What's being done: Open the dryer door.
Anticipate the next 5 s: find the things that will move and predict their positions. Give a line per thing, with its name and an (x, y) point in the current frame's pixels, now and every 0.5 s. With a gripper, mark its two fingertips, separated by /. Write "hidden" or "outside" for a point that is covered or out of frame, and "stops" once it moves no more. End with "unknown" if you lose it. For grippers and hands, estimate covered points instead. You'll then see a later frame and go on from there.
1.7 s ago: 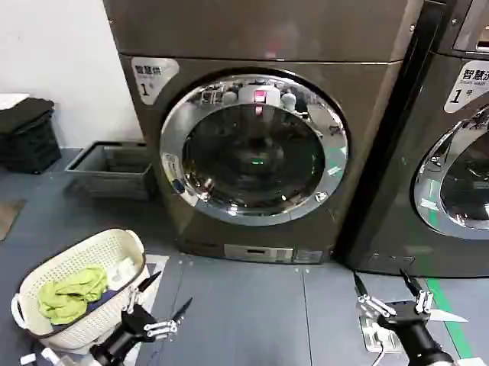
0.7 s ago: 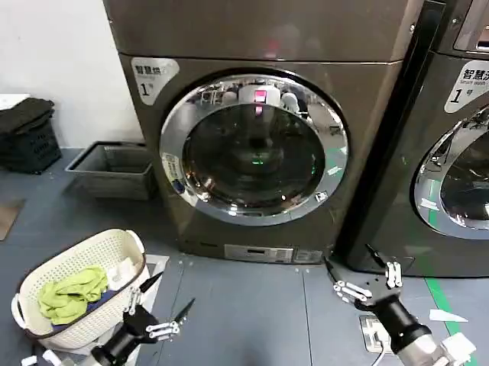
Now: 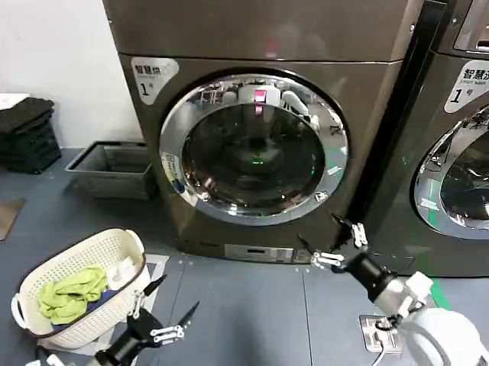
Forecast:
right gripper: (297, 235)/(331, 213) (281, 216)/(311, 193) (262, 203)/(289, 180) (241, 196)/(267, 173) (226, 195)/(252, 171) (211, 194)/(236, 168) (198, 191)/(222, 166) (186, 190)/(210, 166) (173, 188)/(198, 166) (163, 191)/(187, 168) (154, 196)/(177, 170)

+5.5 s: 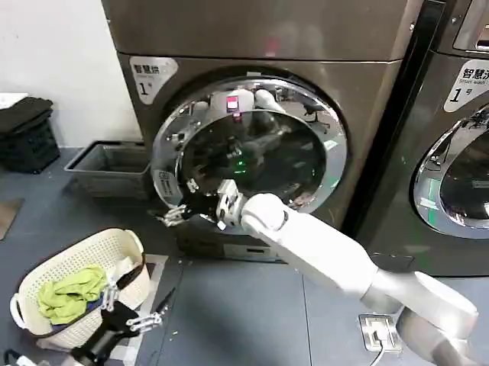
round chrome-rimmed glass dryer door: (249, 156) (245, 163) (242, 172) (243, 183) (250, 198) (263, 209) (270, 215) (284, 224) (301, 233) (341, 241) (391, 247)
left gripper: (142, 264)/(175, 287) (96, 247)/(133, 264) (69, 230)/(107, 243) (79, 217)/(115, 230) (114, 203)/(147, 221) (170, 195)/(198, 231) (209, 205)/(220, 253) (238, 210)/(247, 263) (267, 214)/(279, 269) (295, 216)/(311, 265) (321, 216)/(341, 257)
right gripper: (147, 211)/(174, 181) (147, 233)/(173, 193) (149, 258)/(173, 209) (159, 291)/(180, 230) (183, 326)/(195, 254) (210, 344)/(215, 266) (253, 323)/(258, 259) (327, 312)/(347, 265) (409, 304)/(446, 275) outside outside

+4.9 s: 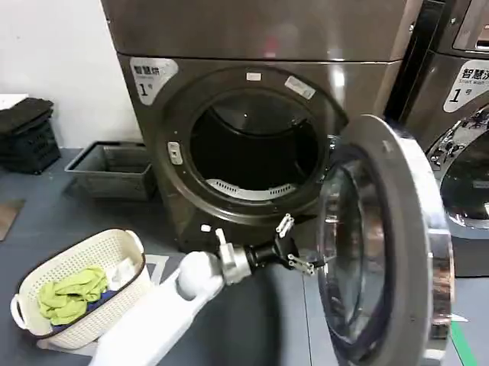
round chrome-rimmed glass dryer door: (386, 247) (413, 246) (428, 233) (434, 212) (432, 198) stops
left gripper: (317, 216)/(337, 257) (337, 215)/(356, 255) (351, 213)/(373, 251) (363, 210)/(388, 246) (369, 210)/(393, 246) (314, 209)/(344, 243) (199, 209)/(231, 225) (142, 230)/(174, 234) (104, 257)/(135, 249) (74, 275)/(104, 258) (59, 281)/(89, 258)

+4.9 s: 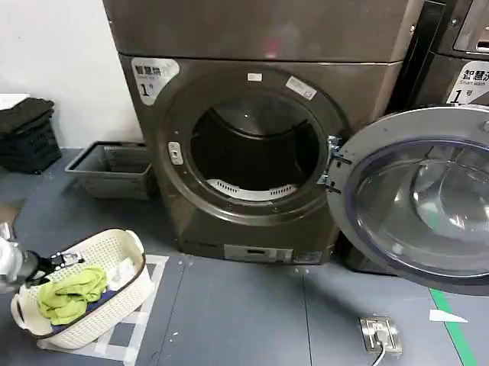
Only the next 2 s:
left gripper: (60, 280)/(90, 258) (56, 284)/(87, 261) (56, 287)/(87, 263) (59, 291)/(89, 268) (62, 296)/(92, 271)

